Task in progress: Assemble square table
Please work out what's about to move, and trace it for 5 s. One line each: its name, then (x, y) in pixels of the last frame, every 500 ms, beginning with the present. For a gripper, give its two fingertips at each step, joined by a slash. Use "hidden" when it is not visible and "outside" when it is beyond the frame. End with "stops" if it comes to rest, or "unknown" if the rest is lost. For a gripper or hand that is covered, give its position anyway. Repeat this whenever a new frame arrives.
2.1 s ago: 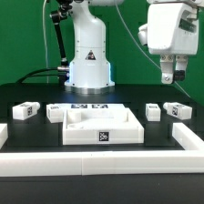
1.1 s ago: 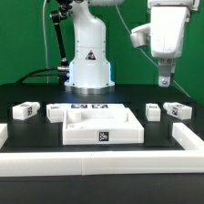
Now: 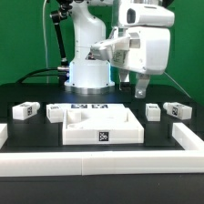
white square tabletop: (102, 126) (102, 126) (102, 126) (102, 126) (102, 126) (102, 126) (102, 126) (104, 126) (106, 127) (114, 131) (127, 138)
gripper: (139, 96)/(126, 91) (131, 98)/(120, 92) (121, 101)/(112, 95) (117, 104)/(109, 97) (104, 112)/(99, 103) (103, 116)/(98, 106) (103, 121)/(99, 113) (101, 117)/(100, 116) (101, 117)/(101, 116) (108, 122)/(107, 121) (123, 128)/(123, 127)

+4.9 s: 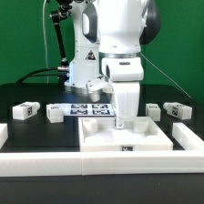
white square tabletop: (124, 137) (138, 140) (146, 141) stops
gripper: (120, 127)/(119, 126) (137, 130)/(137, 129) (138, 130)/(137, 129) (139, 133)/(133, 123) (146, 110)/(146, 103) (153, 107)/(154, 101) (155, 106)/(170, 101) (162, 105)/(184, 101) (176, 103)/(196, 99) (173, 102)/(193, 98) (172, 104)/(192, 100)

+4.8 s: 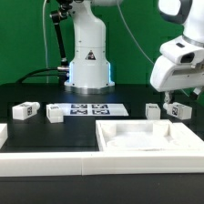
white table leg: (178, 111) (178, 111) (178, 111) (178, 111) (178, 111) (177, 107) (173, 99) (169, 91) (160, 82) (157, 82) (157, 87)
gripper: (172, 103)/(193, 99) (172, 106)/(192, 102) (171, 109)/(191, 105) (174, 114)/(193, 110) (176, 115)/(195, 112) (181, 114)/(190, 113) (178, 101)/(188, 100) (168, 88)/(178, 86) (161, 82)/(171, 80) (156, 77)/(167, 75) (155, 78)/(166, 77)

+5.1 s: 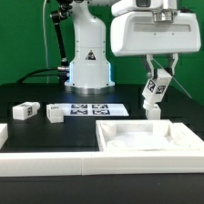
white table leg: (157, 89) (168, 96) (173, 100) (166, 102) (160, 105) (164, 106) (173, 111) (179, 115) (183, 119) (183, 122) (183, 124)
gripper: (155, 78)/(166, 77) (156, 80)/(168, 80) (173, 88)/(185, 87) (163, 89)/(178, 87) (153, 90)/(168, 89) (161, 90)/(176, 89) (169, 96)/(184, 95) (172, 100)/(187, 99) (178, 102)/(192, 101) (178, 107)/(192, 106) (177, 109)/(191, 108)

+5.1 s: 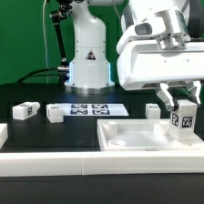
gripper: (177, 109)/(191, 108) (168, 111)/(199, 108) (167, 107)/(199, 105) (168, 107)/(199, 103) (166, 114)/(198, 107) (170, 112)/(201, 102) (165, 110)/(197, 100) (164, 107)/(199, 99) (168, 112)/(202, 104) (174, 113)/(193, 108) (175, 112)/(191, 109)

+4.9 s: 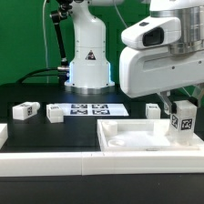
gripper: (175, 112)/(191, 109) (173, 110)/(190, 109) (174, 109)/(191, 110) (180, 109)/(193, 111) (175, 108)/(201, 112) (169, 109)/outside (167, 112)/outside (170, 113)/(199, 106) (178, 111)/(191, 108) (176, 111)/(192, 109) (174, 111)/(192, 110)

